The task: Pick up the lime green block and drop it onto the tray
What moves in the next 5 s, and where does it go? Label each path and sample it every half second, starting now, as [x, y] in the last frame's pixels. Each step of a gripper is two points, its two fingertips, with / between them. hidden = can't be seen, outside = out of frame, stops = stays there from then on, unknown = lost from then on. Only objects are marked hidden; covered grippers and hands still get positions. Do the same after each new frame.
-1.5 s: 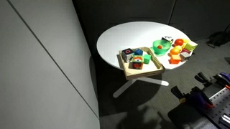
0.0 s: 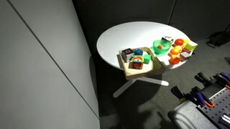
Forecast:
gripper: outside outside/[212, 0] [211, 7]/[201, 10] [211, 17]/[200, 20] [208, 21]/[197, 24] [206, 23]/[195, 26] [206, 23]/[195, 26] [204, 30]/[193, 33] [201, 36]/[190, 39] [199, 39]/[189, 42] [198, 40]/[188, 43]

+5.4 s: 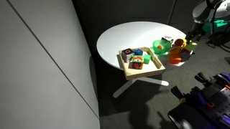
lime green block: [191, 46] [191, 45] [190, 43] [189, 41] [186, 40] [183, 39] [181, 39] [177, 39] [171, 40] [166, 41] [160, 43]
gripper: [197, 41]/[188, 44] [195, 43]/[187, 46] [193, 43]/[188, 45] [190, 39]/[185, 40] [184, 37]/[179, 39] [184, 37]/[178, 39] [184, 36]/[179, 38] [180, 37]/[175, 39] [174, 37]/[169, 40] [168, 38]/[164, 41] [162, 39]/[158, 43]

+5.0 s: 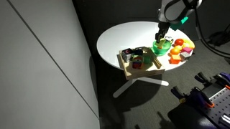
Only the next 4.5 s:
lime green block: [160, 43] [154, 46] [148, 49] [147, 51] [147, 53] stops
gripper: [162, 39]/[158, 43] [156, 43]/[152, 46] [149, 46]/[146, 49] [148, 44]/[143, 49] [149, 42]/[143, 48] [150, 42]/[144, 47] [157, 43]/[150, 48] [165, 42]/[157, 46] [171, 39]/[162, 43] [175, 32]/[166, 37]

